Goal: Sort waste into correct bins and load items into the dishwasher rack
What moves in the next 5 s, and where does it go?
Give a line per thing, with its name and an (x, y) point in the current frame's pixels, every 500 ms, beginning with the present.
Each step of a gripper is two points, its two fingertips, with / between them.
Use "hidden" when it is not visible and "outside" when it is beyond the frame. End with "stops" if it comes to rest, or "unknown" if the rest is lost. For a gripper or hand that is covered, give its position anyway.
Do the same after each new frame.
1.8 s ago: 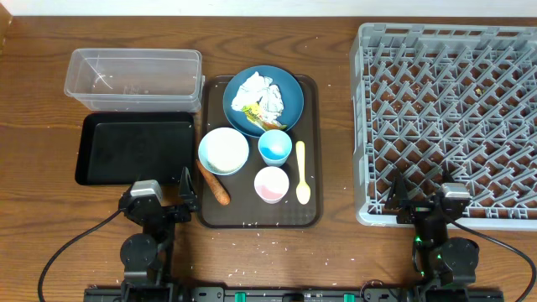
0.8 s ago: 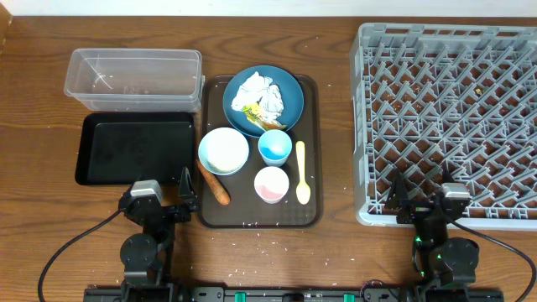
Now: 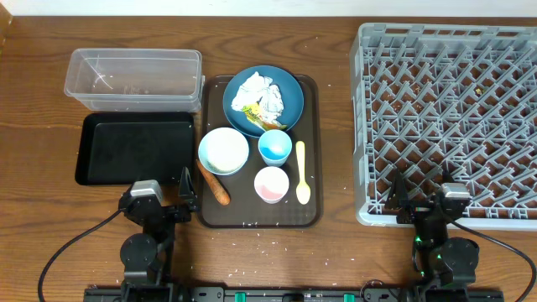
robot's left gripper: (143, 175)/(185, 170) (143, 175)/(185, 170) (143, 175)/(185, 170) (143, 175)/(185, 170) (143, 175)/(185, 170) (143, 175)/(185, 170) (143, 175)/(185, 170) (144, 172)/(187, 168) (141, 154)/(186, 151) (142, 125)/(188, 121) (166, 74)/(212, 73)
robot's right gripper: (397, 170)/(442, 172) (397, 170)/(442, 172) (397, 170)/(442, 172) (397, 170)/(442, 172) (398, 169)/(443, 171) (397, 169)/(441, 169) (399, 166)/(445, 166) (403, 163)/(450, 162) (409, 147)/(461, 146) (410, 111)/(464, 108) (404, 95)/(456, 92)

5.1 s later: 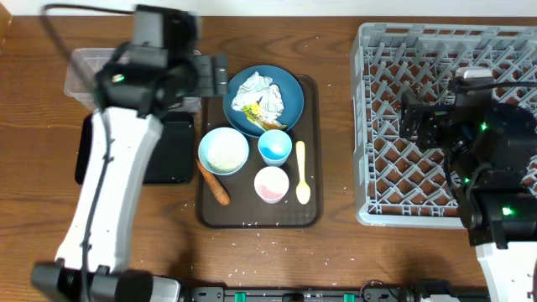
crumpled white napkin: (258, 96) (258, 96) (259, 96) hidden hidden (156, 70) (156, 80) (156, 86) stops
yellow-green snack wrapper: (263, 116) (263, 116) (264, 116) (262, 116) (253, 109) (246, 103) (246, 103) (246, 103) hidden hidden hidden
robot's left gripper: (182, 72)/(227, 73) (232, 63)/(273, 68) (240, 84)/(276, 90) (259, 95)/(268, 96) (251, 74)/(252, 74) (145, 48)/(146, 47) (137, 67)/(163, 51) (215, 75)/(244, 64) (243, 108)/(268, 95) (254, 102)/(254, 102) (193, 54)/(194, 54)
robot's right gripper: (401, 96)/(453, 92) (397, 107)/(446, 104) (394, 119)/(443, 117) (394, 120)/(442, 118) (394, 120)/(442, 118) (394, 119)/(443, 117) (395, 118)/(443, 116) (395, 118)/(443, 116) (394, 123)/(442, 120) stops

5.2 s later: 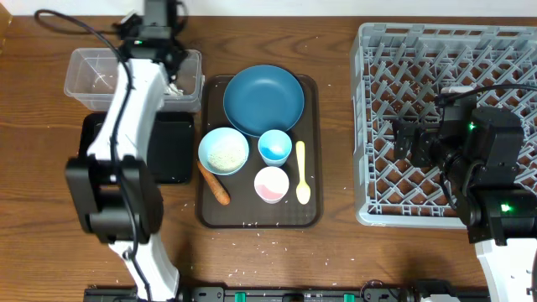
light blue cup: (275, 148) (275, 148) (275, 147) (277, 146) (278, 145) (281, 114) (280, 96) (294, 102) (315, 101) (343, 88) (401, 107)
robot's left gripper: (152, 67)/(159, 60) (150, 83)/(175, 67) (233, 121)/(263, 120) (253, 142)/(276, 145) (265, 145)/(266, 146) (270, 113)/(270, 113) (272, 101)/(272, 101) (296, 114)/(296, 113) (299, 117)/(300, 112) (276, 101)/(279, 94) (249, 104)/(258, 97)
robot's right gripper: (394, 122)/(442, 120) (394, 122)/(442, 120) (394, 122)/(442, 120) (392, 123)/(440, 121) (392, 123)/(440, 121) (375, 100)/(414, 91) (316, 109)/(333, 78) (289, 121)/(298, 89) (290, 117)/(296, 94) (334, 89)/(343, 77) (395, 105)/(419, 108)

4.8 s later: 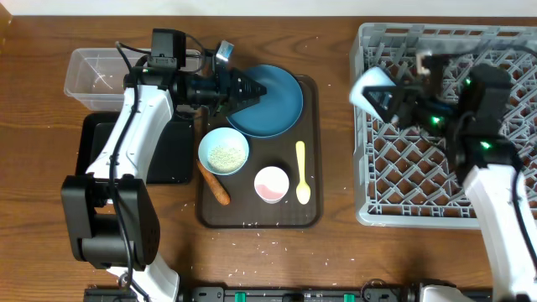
light blue cup: (373, 92) (443, 129) (416, 171) (400, 170) (394, 162) (385, 165) stops
pink cup: (271, 185) (271, 185) (271, 185) (271, 185) (271, 185) (271, 185) (271, 185) (271, 185) (273, 178) (282, 151) (278, 128)
robot's left gripper: (258, 98)/(265, 91) (238, 115)/(249, 107) (219, 119)/(232, 113) (216, 119)/(229, 113) (215, 119)/(229, 113) (215, 119)/(229, 113) (244, 136)/(260, 135) (246, 173)/(266, 175) (253, 176)/(258, 176) (267, 165)/(268, 165) (257, 101)/(257, 101)
robot's right gripper: (368, 92)/(384, 91) (427, 129)/(457, 134) (397, 169)/(425, 172) (382, 169)/(409, 169) (379, 152)/(406, 152) (369, 160)/(410, 162) (375, 108)/(418, 110) (374, 108)/(418, 110) (374, 108)/(418, 109) (358, 103)/(396, 101) (296, 93)/(317, 72)

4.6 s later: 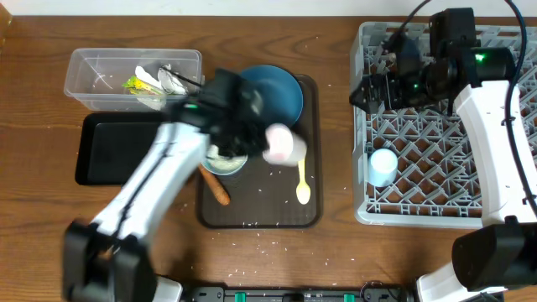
pink cup: (284, 145) (277, 123) (269, 101) (267, 90) (271, 94) (273, 95) (310, 87) (376, 89) (399, 124) (422, 158) (432, 171)
robot's left gripper: (268, 145)/(269, 145) (256, 101)/(256, 101) (253, 92)/(253, 92) (252, 93)/(252, 92) (257, 97)/(257, 96) (261, 100)/(262, 99) (260, 96)/(262, 94) (221, 109)/(234, 102) (178, 125)/(196, 118) (177, 125)/(194, 118) (202, 113)/(224, 109)
robot's right gripper: (348, 98)/(382, 94) (294, 89)/(312, 66) (295, 90)/(302, 61) (309, 98)/(301, 60) (285, 119)/(270, 76) (277, 111)/(269, 84) (307, 79)/(308, 62) (395, 103)/(416, 108) (434, 144)/(465, 152) (421, 154)/(465, 168) (416, 95)/(460, 108)

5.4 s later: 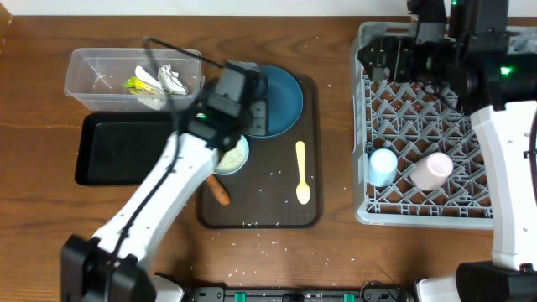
dark blue plate: (263, 101) (263, 101) (263, 101) (264, 101) (267, 101) (362, 42) hidden hidden hidden (500, 75) hidden
robot's left gripper: (241, 109)/(266, 111) (260, 125)/(284, 132) (189, 110)/(218, 103) (184, 116)/(213, 109) (182, 116)/(212, 109) (182, 115)/(212, 108) (183, 110)/(212, 101) (186, 108)/(215, 99) stops
robot's right gripper: (360, 55)/(402, 56) (360, 50)/(399, 53) (297, 77)/(322, 79) (295, 103)/(307, 104) (302, 102)/(302, 102) (420, 49)/(420, 49) outside outside outside outside (478, 46)/(515, 30)

